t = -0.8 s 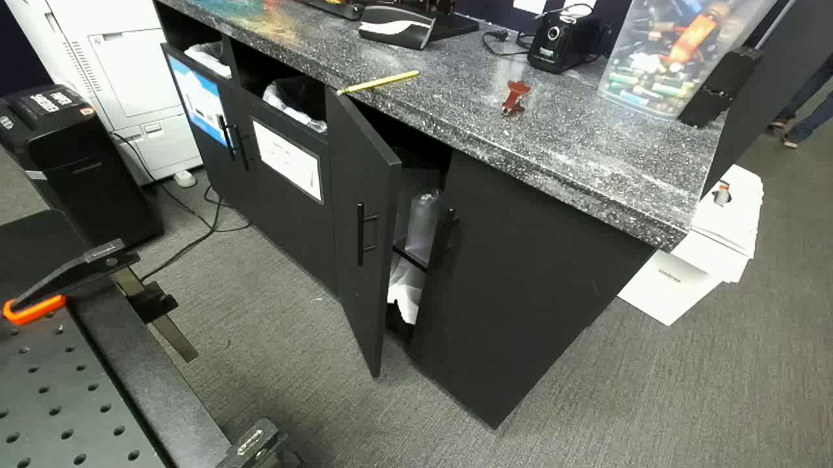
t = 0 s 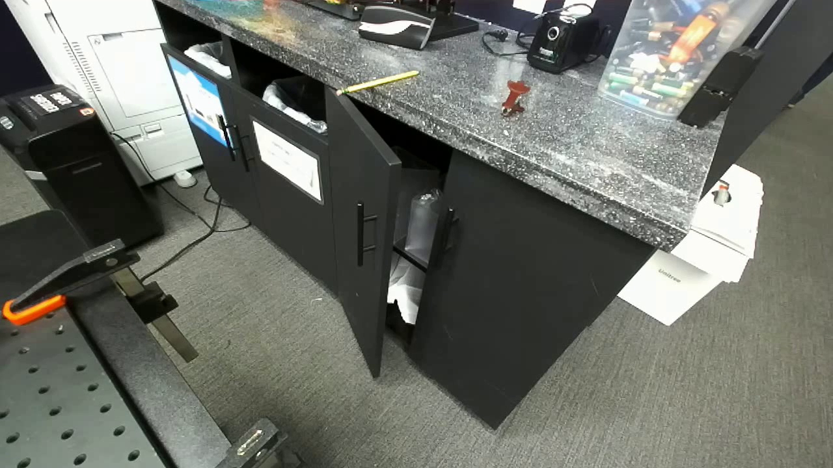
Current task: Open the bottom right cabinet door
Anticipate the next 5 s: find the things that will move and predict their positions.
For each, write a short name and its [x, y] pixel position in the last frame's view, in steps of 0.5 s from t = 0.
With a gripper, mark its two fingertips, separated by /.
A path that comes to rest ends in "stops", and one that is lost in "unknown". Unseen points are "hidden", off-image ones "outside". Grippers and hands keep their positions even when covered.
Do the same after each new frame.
gripper: outside outside [86, 158]/[57, 122] [353, 206]/[295, 170] [456, 250]/[402, 220] [457, 311]/[413, 282] [454, 316]/[414, 286] [447, 307]/[410, 275] [466, 269]/[428, 240] [459, 253]/[427, 230] [450, 247]/[438, 238]

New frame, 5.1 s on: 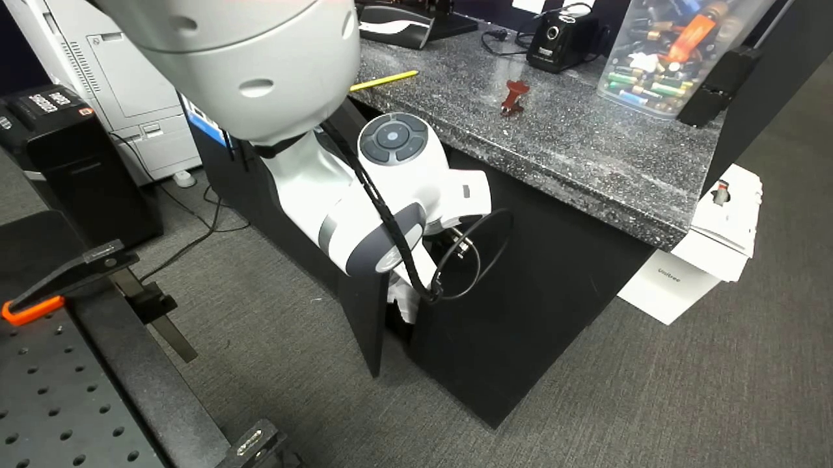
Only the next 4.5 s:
black cabinet door with bar handle: [513, 282] [511, 284] [510, 285] [505, 290] [501, 295] [497, 304] [494, 311] [493, 316] [493, 322] [492, 328]
gripper: [450, 248]/[441, 241] [446, 254]/[440, 250] [445, 257]/[440, 254] [439, 271]/[434, 267] [437, 278]/[432, 273] [431, 301]/[425, 296] [430, 313]/[424, 308] [443, 352]/[420, 329] [474, 357]/[422, 307] [525, 353]/[462, 293]

